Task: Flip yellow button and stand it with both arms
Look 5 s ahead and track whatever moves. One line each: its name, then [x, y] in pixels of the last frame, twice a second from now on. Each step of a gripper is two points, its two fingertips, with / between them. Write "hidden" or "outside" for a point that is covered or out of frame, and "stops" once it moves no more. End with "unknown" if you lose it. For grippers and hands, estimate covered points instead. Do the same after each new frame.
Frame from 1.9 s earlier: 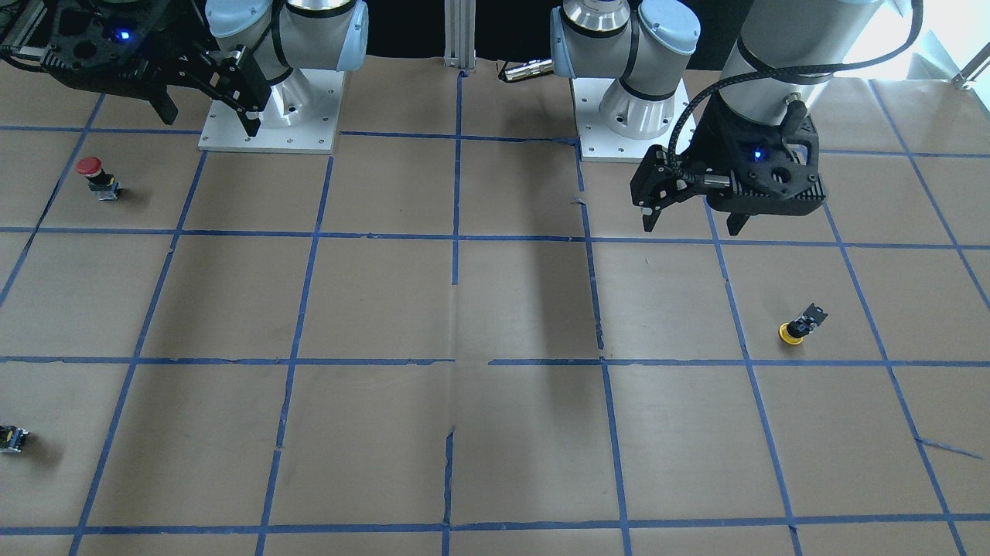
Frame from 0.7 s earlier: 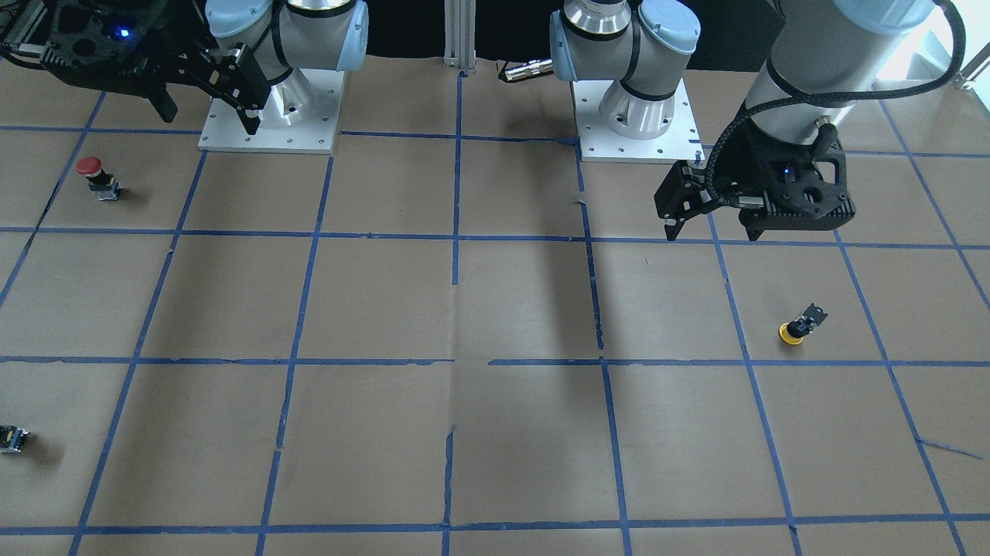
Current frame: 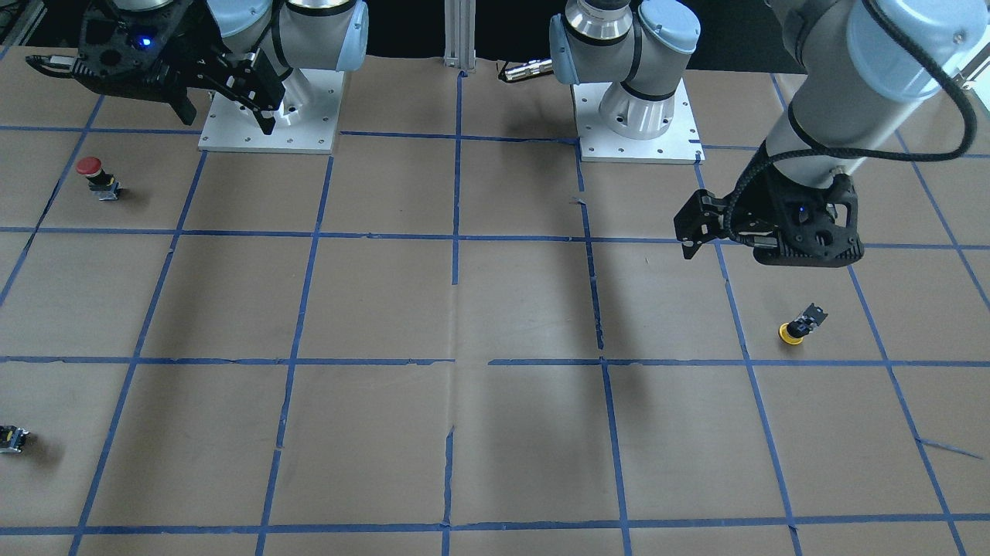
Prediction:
yellow push button: [801, 324] [801, 324] [801, 324] [801, 324] [801, 324] [801, 326] [801, 331] [768, 324] [669, 287] [569, 249] [509, 185]
robot's left gripper: [761, 253]/[690, 251] [809, 290]/[746, 288] [842, 305]/[786, 296] [842, 312]/[791, 286] [831, 321]/[784, 289] [823, 327]/[785, 297] [815, 336]/[796, 321] [797, 334]/[780, 320] [699, 300]/[683, 285] [592, 247]/[577, 231] [524, 189]/[517, 167]
robot's right gripper: [267, 128]/[195, 119] [270, 131]/[199, 122] [268, 135]/[198, 124] [266, 136]/[196, 126] [261, 127]/[190, 117] [268, 145]/[197, 137] [267, 152]/[196, 144] [261, 155]/[188, 148] [263, 156]/[191, 149] [283, 162]/[216, 156] [300, 164]/[259, 155]

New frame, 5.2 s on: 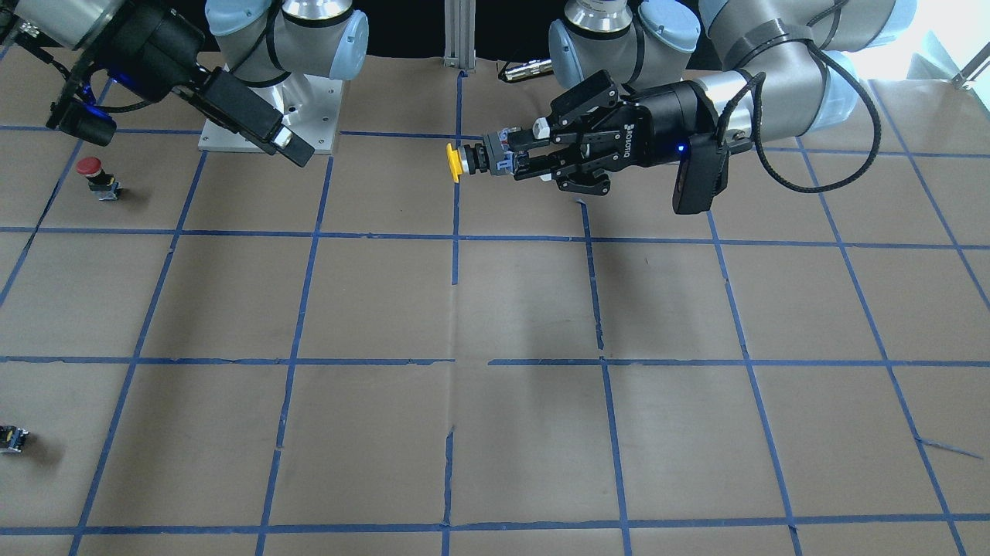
yellow push button: [481, 156] [466, 146] [450, 136] [441, 130] [441, 130] [441, 130] [438, 131] [408, 149] [361, 177] [277, 199] [166, 216]
robot's left gripper: [511, 169]/[509, 146] [484, 149]/[485, 124] [471, 147]/[472, 123] [470, 147]/[471, 123] [470, 147]/[471, 123] [470, 147]/[471, 124] [470, 147]/[471, 123] [475, 158]/[479, 110] [494, 181]/[488, 124] [545, 229]/[512, 191] [636, 257]/[584, 238]
robot's right gripper: [308, 157]/[282, 146] [336, 127]/[336, 110] [384, 131]/[379, 108] [398, 136]/[392, 109] [413, 151]/[407, 117] [426, 144]/[421, 114] [431, 139]/[429, 123] [419, 145]/[417, 129] [355, 176]/[354, 160] [280, 210]/[270, 198] [180, 215]/[154, 209]

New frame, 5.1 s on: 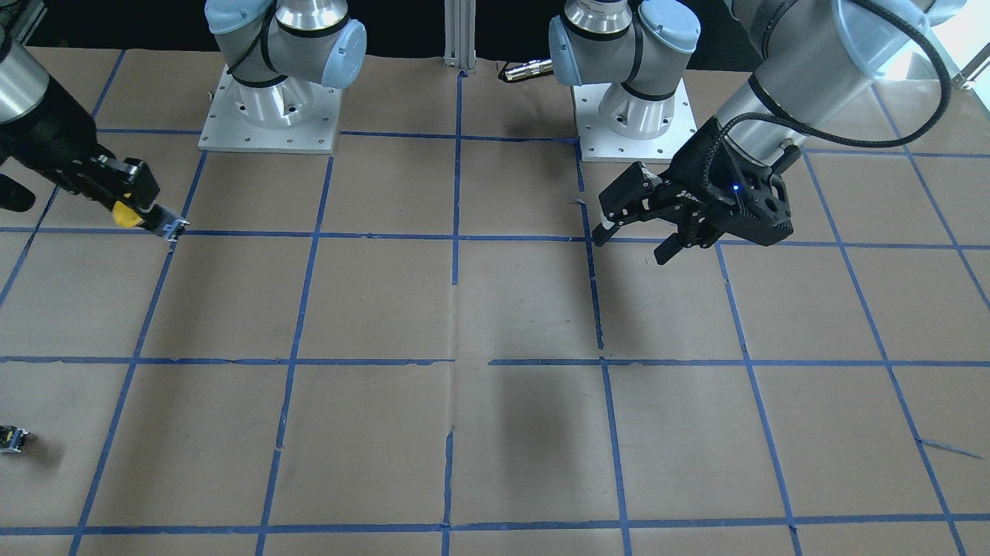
yellow push button: [148, 219] [83, 237] [35, 254] [37, 268] [40, 282] [46, 284] [55, 289] stops
robot's left gripper: [650, 257]/[595, 240] [728, 221]/[654, 215] [764, 194]/[685, 194] [764, 198]/[687, 198] [765, 196]/[688, 197] [768, 195]/[691, 197] [768, 195]/[691, 197] [770, 196]/[693, 198] [777, 196]/[700, 199] [779, 194]/[703, 197] [769, 186]/[693, 188]
robot's right gripper: [159, 217]/[131, 211] [60, 233]/[27, 232] [46, 249]/[12, 252] [58, 256]/[28, 259] [54, 279]/[24, 283] [57, 279]/[28, 283] [64, 284]/[37, 288] [73, 278]/[20, 285] [63, 246]/[1, 254] [75, 201]/[4, 203] [199, 152]/[120, 150]

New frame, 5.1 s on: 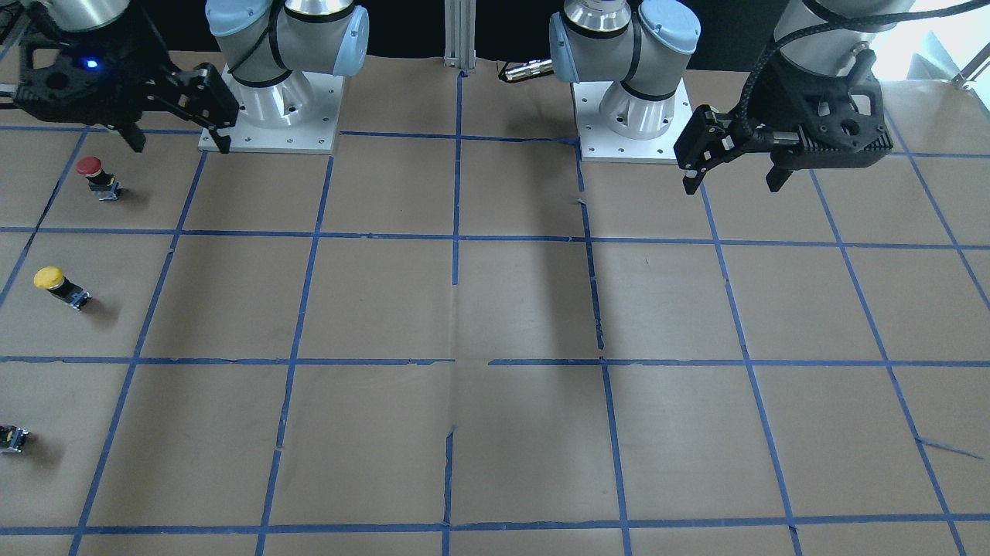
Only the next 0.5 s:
robot's right gripper: [220, 150]/[142, 148] [273, 151]/[199, 152]

